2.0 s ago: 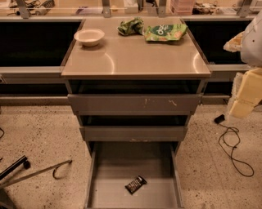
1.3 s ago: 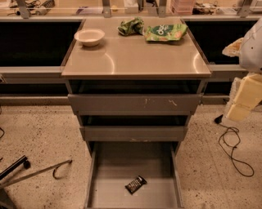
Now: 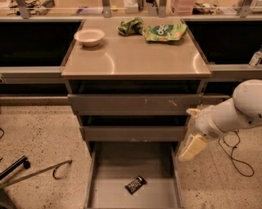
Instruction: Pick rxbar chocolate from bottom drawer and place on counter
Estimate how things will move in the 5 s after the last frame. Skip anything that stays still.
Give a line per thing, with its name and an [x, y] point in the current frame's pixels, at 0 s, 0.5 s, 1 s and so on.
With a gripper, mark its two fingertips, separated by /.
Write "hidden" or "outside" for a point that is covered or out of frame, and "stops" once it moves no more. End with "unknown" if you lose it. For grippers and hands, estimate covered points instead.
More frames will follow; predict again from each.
robot gripper: [187, 111]/[181, 160] [183, 118]/[177, 164] [178, 126]/[172, 168] [174, 133]/[168, 173] [170, 141]/[165, 179] [166, 148]/[162, 184] [158, 156]/[155, 191] [151, 161]/[144, 194] [150, 160]/[139, 192] [150, 160]/[138, 192] [146, 166]/[135, 196]

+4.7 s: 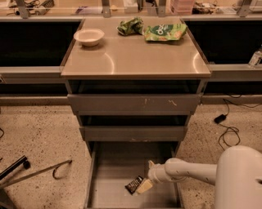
black rxbar chocolate bar: [136, 185] [136, 185] [136, 185] [136, 185] [136, 185] [135, 185] [135, 184] [135, 182] [135, 180] [134, 172] [132, 167]
robot gripper: [149, 161]/[138, 193] [144, 168]/[134, 197] [142, 170]/[132, 198] [141, 171]/[131, 199] [140, 171]/[129, 199] [139, 171]/[128, 198] [138, 173]/[129, 192] [137, 172]/[129, 188] [137, 171]/[129, 186] [134, 164]/[130, 177] [131, 164]/[129, 169]

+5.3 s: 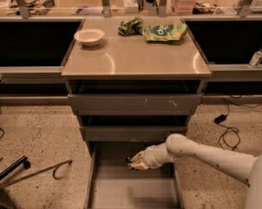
black rxbar chocolate bar: [131, 164] [129, 148] [122, 124] [124, 119] [126, 114] [129, 87] [131, 60] [130, 38] [130, 26] [135, 37] [136, 53]
robot gripper: [130, 161]/[129, 165] [129, 143]/[128, 148] [124, 118]/[123, 123] [126, 112]/[125, 118] [127, 107]/[127, 113] [132, 78]/[132, 86] [137, 49]/[138, 58] [135, 27]/[137, 34] [135, 13]/[136, 20] [138, 28]/[138, 34] [140, 49]/[141, 55]

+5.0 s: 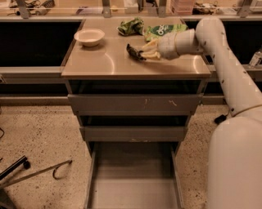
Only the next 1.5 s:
black rxbar chocolate bar: [136, 53] [131, 57] stops
robot gripper: [140, 49]/[141, 55] [136, 55]/[137, 61] [134, 58]/[135, 62] [138, 42]/[135, 65]

